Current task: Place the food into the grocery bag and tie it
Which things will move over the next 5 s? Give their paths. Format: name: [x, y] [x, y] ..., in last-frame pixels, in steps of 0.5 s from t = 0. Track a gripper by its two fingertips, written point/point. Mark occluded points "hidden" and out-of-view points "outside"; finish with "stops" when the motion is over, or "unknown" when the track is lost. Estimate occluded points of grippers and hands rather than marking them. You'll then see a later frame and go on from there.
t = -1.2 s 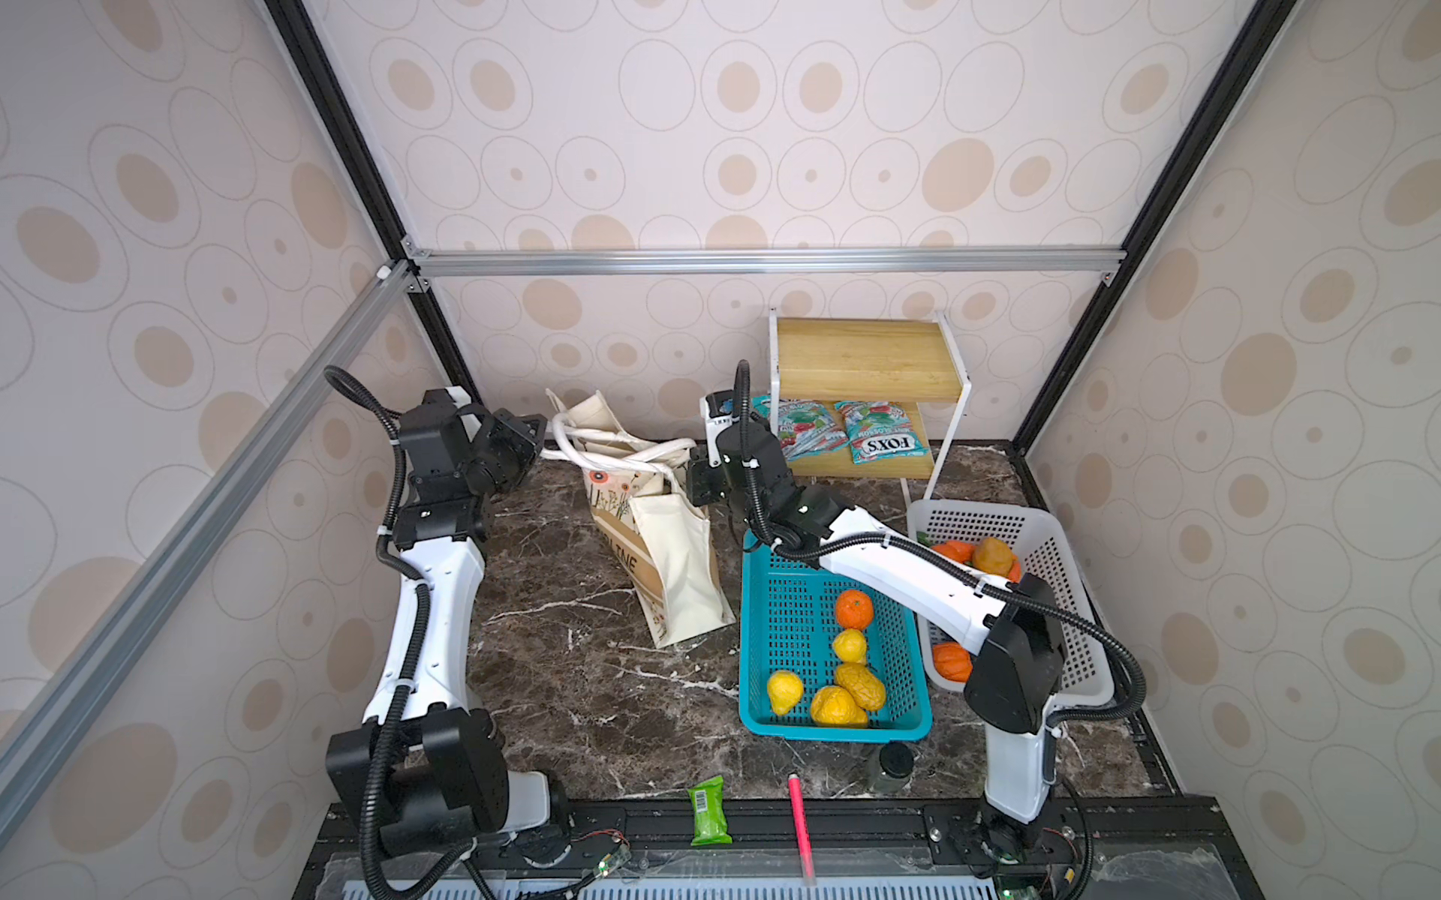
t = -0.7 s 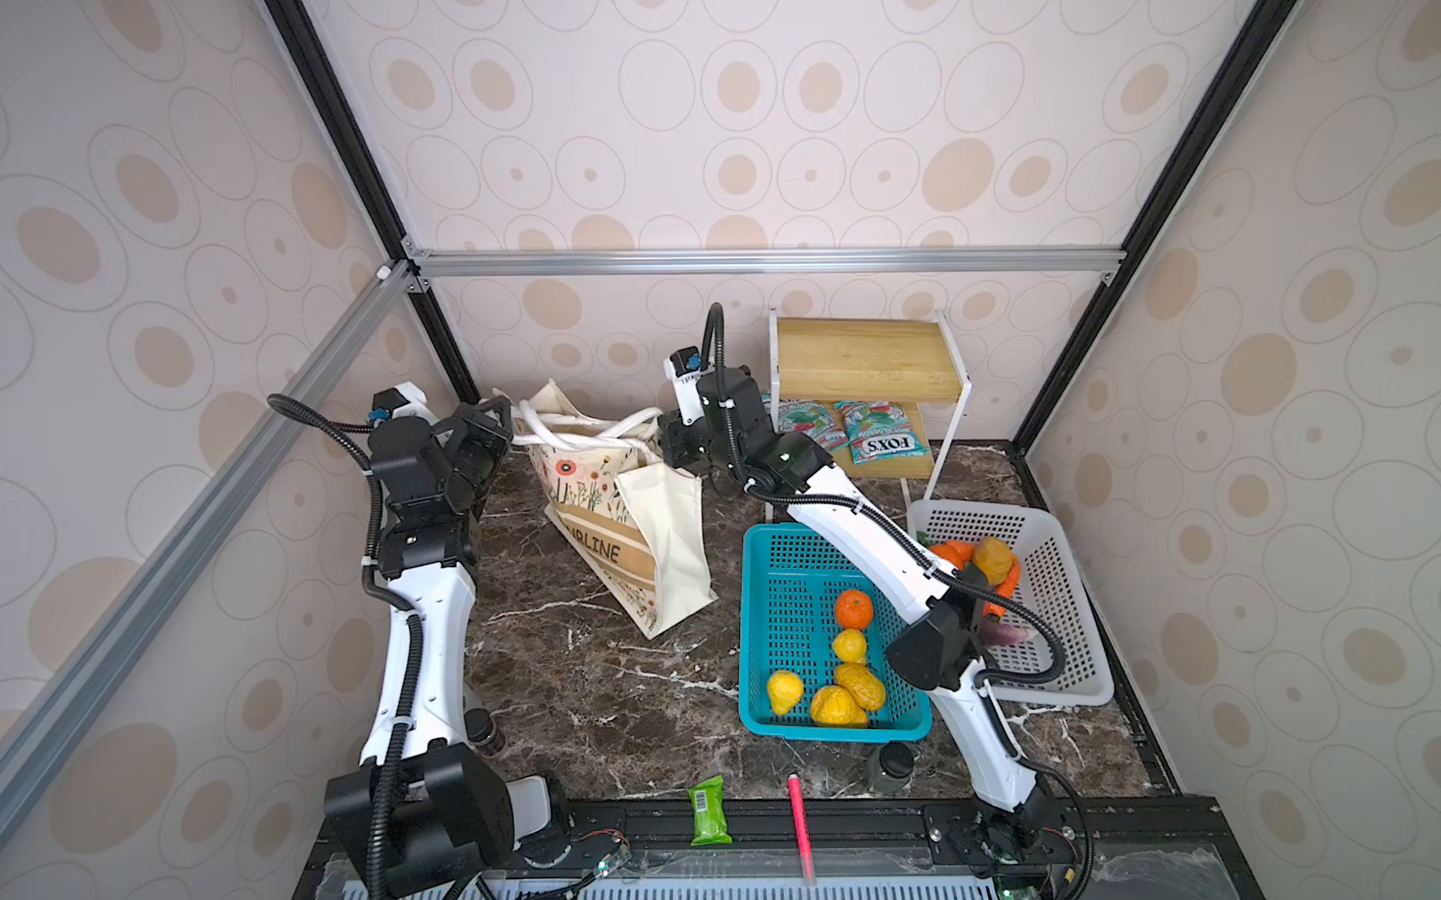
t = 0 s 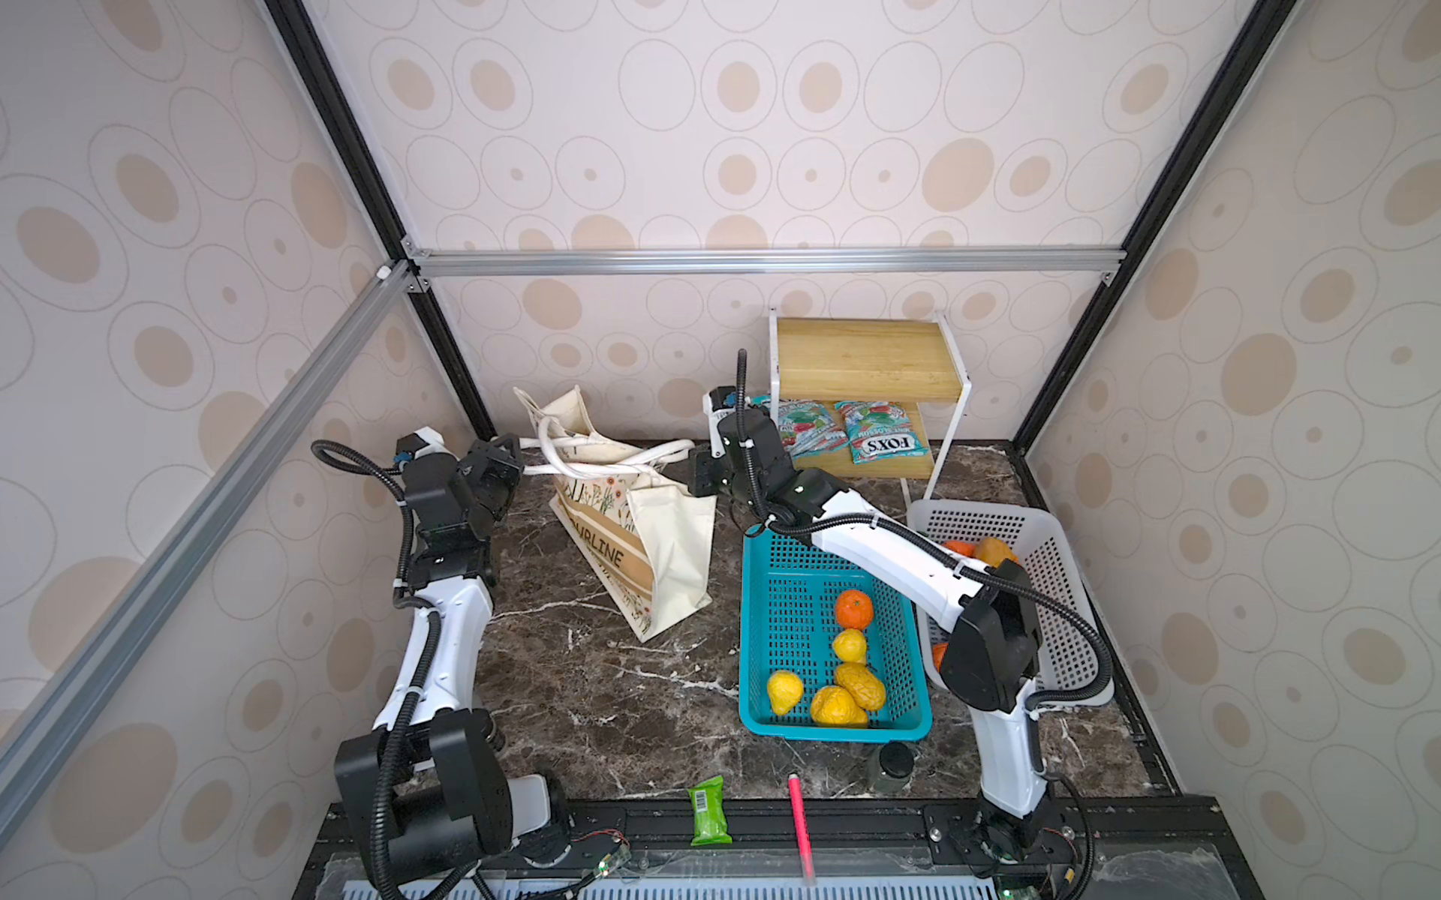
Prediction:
robot's left gripper: [503, 437]/[503, 436] [496, 435]/[497, 433] [486, 431]/[486, 429] [496, 429]/[497, 428] [507, 433]/[507, 432] [511, 436]/[511, 434] [491, 427]/[491, 426] [478, 441]/[478, 439] [480, 442]/[480, 423] [451, 471]/[481, 426] [506, 547]/[558, 517]
robot's right gripper: [698, 452]/[698, 452] [690, 451]/[694, 450] [695, 468]/[725, 454] [636, 453]/[677, 446] [613, 459]/[646, 459] [606, 451]/[619, 452] [631, 440]/[632, 440] [663, 436]/[664, 436] [663, 424]/[690, 419] [704, 454]/[742, 438] [858, 527]/[905, 516]

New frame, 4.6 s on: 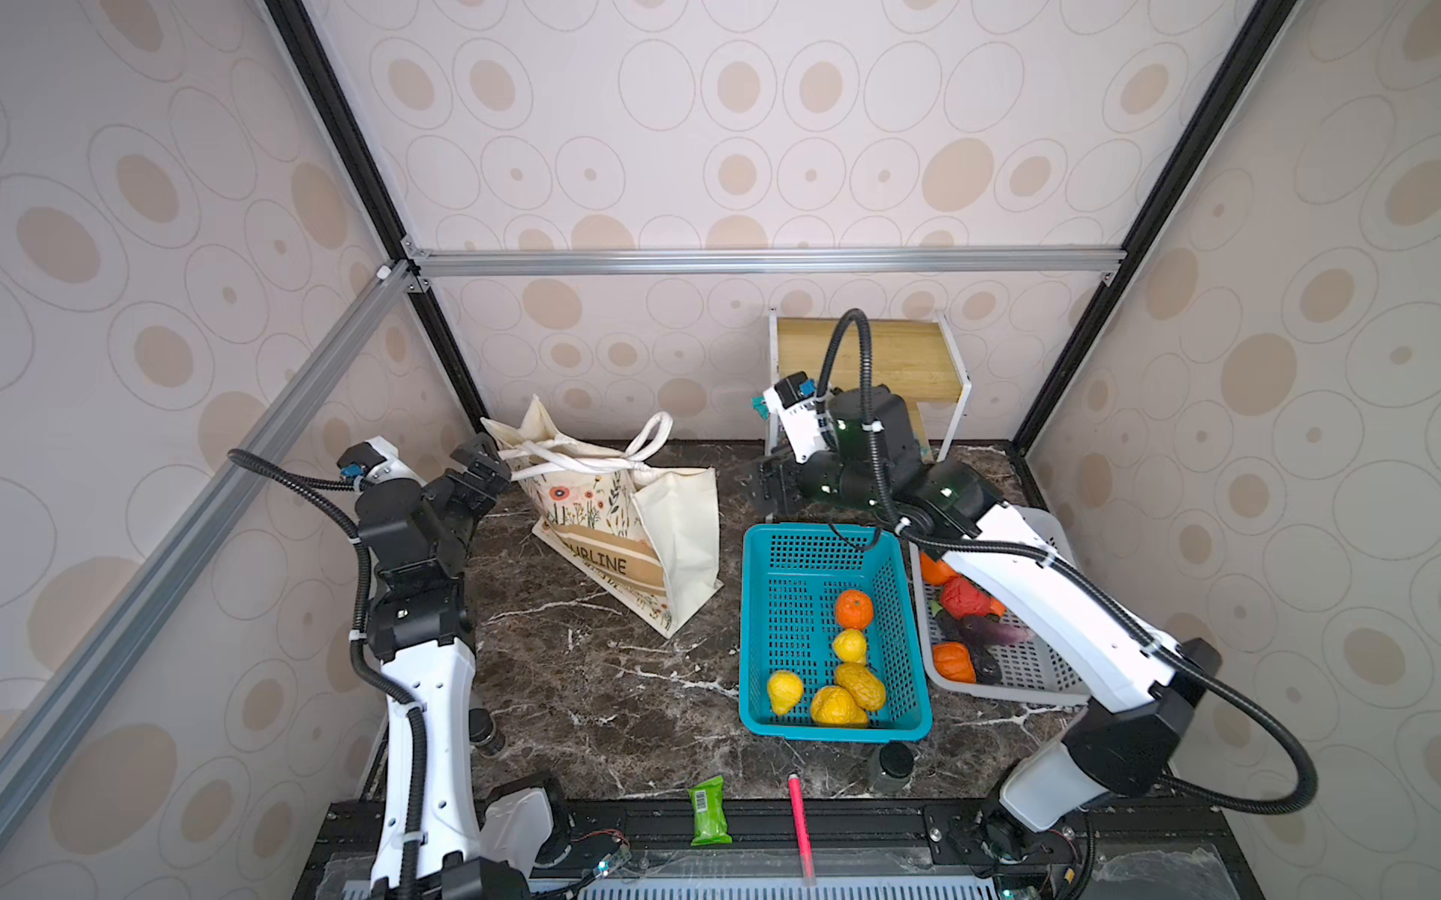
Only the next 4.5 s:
robot's left gripper: [443, 480]/[481, 436] [534, 565]/[586, 538] [527, 564]/[585, 541] [526, 586]/[585, 571] [533, 575]/[590, 563] [544, 559]/[599, 553] stops
robot's right gripper: [729, 471]/[770, 452] [886, 536]/[936, 532] [934, 554]/[980, 562] [940, 570]/[986, 575] [935, 566]/[979, 572] [929, 564]/[976, 568] stops

